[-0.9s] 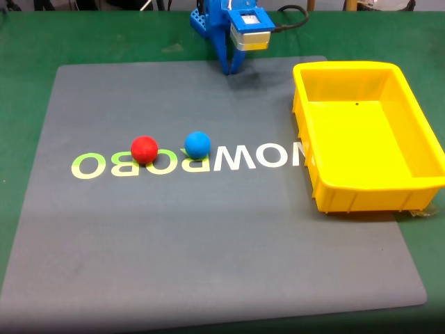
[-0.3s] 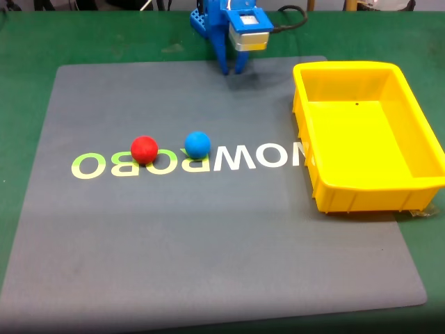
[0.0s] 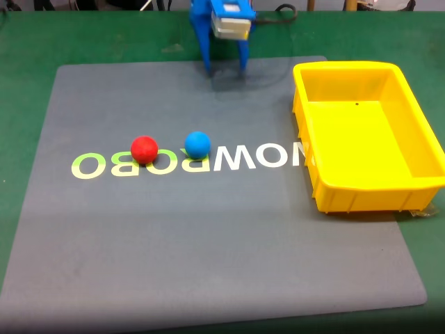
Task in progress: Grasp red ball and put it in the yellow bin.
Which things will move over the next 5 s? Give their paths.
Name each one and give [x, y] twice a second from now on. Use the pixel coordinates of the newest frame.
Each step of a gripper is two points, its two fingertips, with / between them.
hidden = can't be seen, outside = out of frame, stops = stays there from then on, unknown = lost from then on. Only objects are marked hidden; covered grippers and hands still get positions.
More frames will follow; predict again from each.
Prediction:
red ball: [144, 150] [144, 150] [144, 150] [144, 150] [144, 150] [144, 150] [140, 150] [139, 146] [157, 120] [243, 69] [329, 53]
blue gripper: [209, 74]/[243, 74] [154, 65]/[197, 73] [122, 84]/[167, 94] [118, 110]/[162, 120] [121, 129]/[164, 140] [124, 148]/[166, 159] [126, 154]/[156, 162] [127, 153]/[150, 160] [143, 132]/[170, 137] [228, 85]/[259, 86] [320, 70]/[345, 67]

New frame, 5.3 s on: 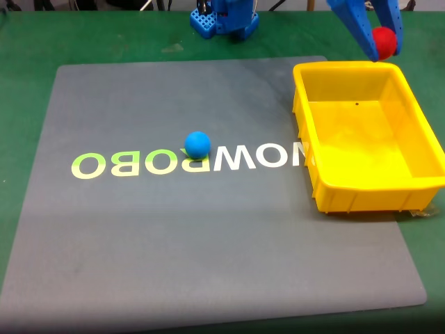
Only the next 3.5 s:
red ball: [381, 43] [370, 121] [379, 132] [388, 143] [398, 154] stops
blue gripper: [375, 61]/[397, 55] [369, 58]/[412, 41] [317, 64]/[348, 52] [265, 70]/[283, 64] [213, 76]/[219, 75] stops

